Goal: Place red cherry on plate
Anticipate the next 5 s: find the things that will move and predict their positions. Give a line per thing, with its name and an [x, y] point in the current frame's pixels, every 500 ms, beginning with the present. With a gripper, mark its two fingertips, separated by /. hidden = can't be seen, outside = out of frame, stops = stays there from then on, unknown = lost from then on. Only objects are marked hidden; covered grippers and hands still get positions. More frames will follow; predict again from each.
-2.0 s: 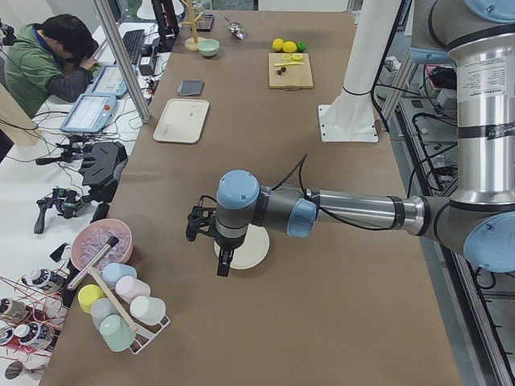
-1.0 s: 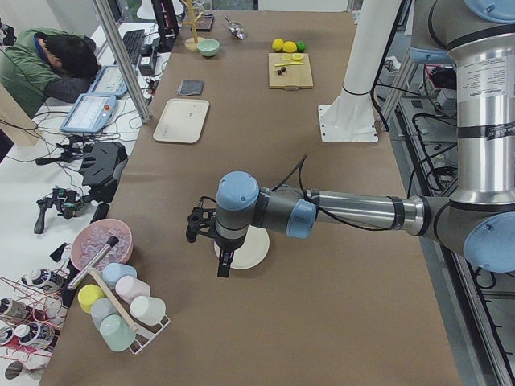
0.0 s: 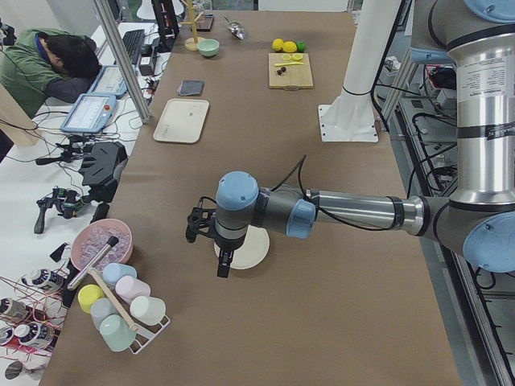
robot's left gripper: [223, 273]/[229, 244] [223, 272]/[229, 244] [223, 272]/[229, 244] [222, 272]/[229, 244] [223, 273]/[229, 244] [223, 274]/[229, 246] [224, 275]/[230, 247] [223, 274]/[229, 246] [216, 264]/[224, 237] [206, 258]/[215, 232] [209, 271]/[218, 246]

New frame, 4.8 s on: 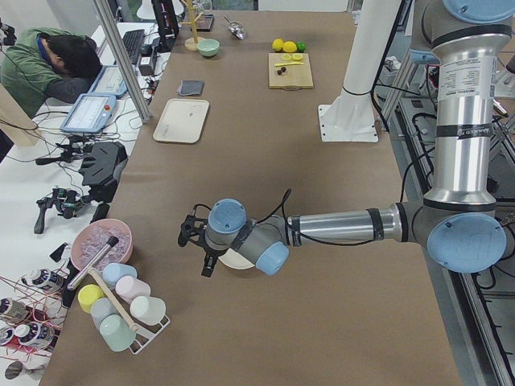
round cream plate: [242, 245] [242, 245] [242, 245] [242, 245] [242, 245] [250, 238] [245, 216] [239, 182] [238, 144] [242, 123] [251, 122]
robot's left gripper: [207, 269]/[215, 243] [218, 271]/[226, 247] [230, 274]/[238, 251] [234, 277]/[242, 254] [238, 274]/[243, 260] [245, 263]/[246, 261] [241, 247]/[242, 246] [230, 199]/[230, 198] [234, 156]/[234, 155] [249, 132]/[249, 131] [264, 132]/[264, 131]

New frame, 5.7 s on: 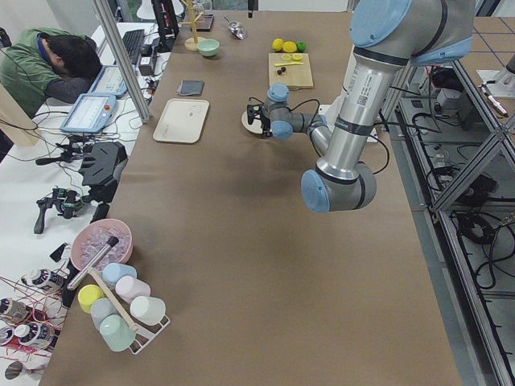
pair of dark red cherries: [282, 71] [282, 71] [282, 71] [282, 71] [282, 71] [282, 71] [282, 71] [278, 71] [271, 76] [263, 89] [261, 99]
robot's left gripper: [263, 136]/[262, 130] [248, 135]/[248, 119] [235, 136]/[237, 120] [227, 138]/[231, 122] [228, 140]/[231, 123] [228, 142]/[232, 126] [229, 142]/[232, 126] [229, 141]/[232, 125] [224, 145]/[229, 129] [215, 157]/[221, 142] [209, 170]/[215, 155]
robot's right gripper: [251, 20]/[251, 15] [258, 37]/[256, 31] [270, 54]/[265, 47] [281, 64]/[274, 58] [285, 67]/[277, 61] [287, 71]/[279, 65] [286, 73]/[281, 69] [282, 72]/[280, 70] [273, 74]/[271, 72] [265, 86]/[263, 84] [264, 107]/[262, 105]

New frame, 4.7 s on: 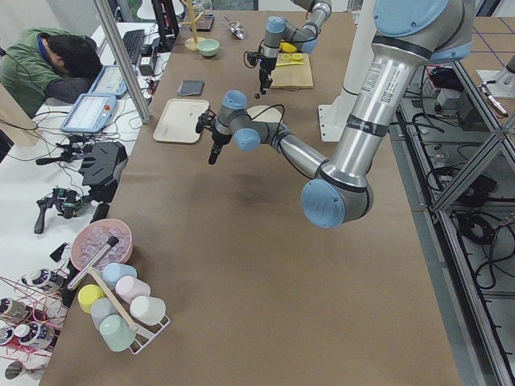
pair of dark red cherries: [260, 94] [261, 102] [262, 111] [264, 119] stops
robot's left gripper: [212, 163]/[218, 148] [209, 172]/[215, 157] [209, 175]/[215, 160] [209, 175]/[215, 160] [211, 176]/[217, 161] [203, 183]/[210, 166] [192, 207]/[202, 188] [186, 242]/[199, 220] [198, 262]/[209, 236] stops
robot's right gripper: [264, 94]/[262, 92] [265, 111]/[264, 109] [269, 117]/[267, 114] [268, 120]/[266, 116] [264, 113]/[261, 104] [249, 80]/[247, 72] [244, 51]/[243, 43] [248, 24]/[247, 18] [251, 10]/[252, 4] [251, 2]/outside [252, 1]/outside

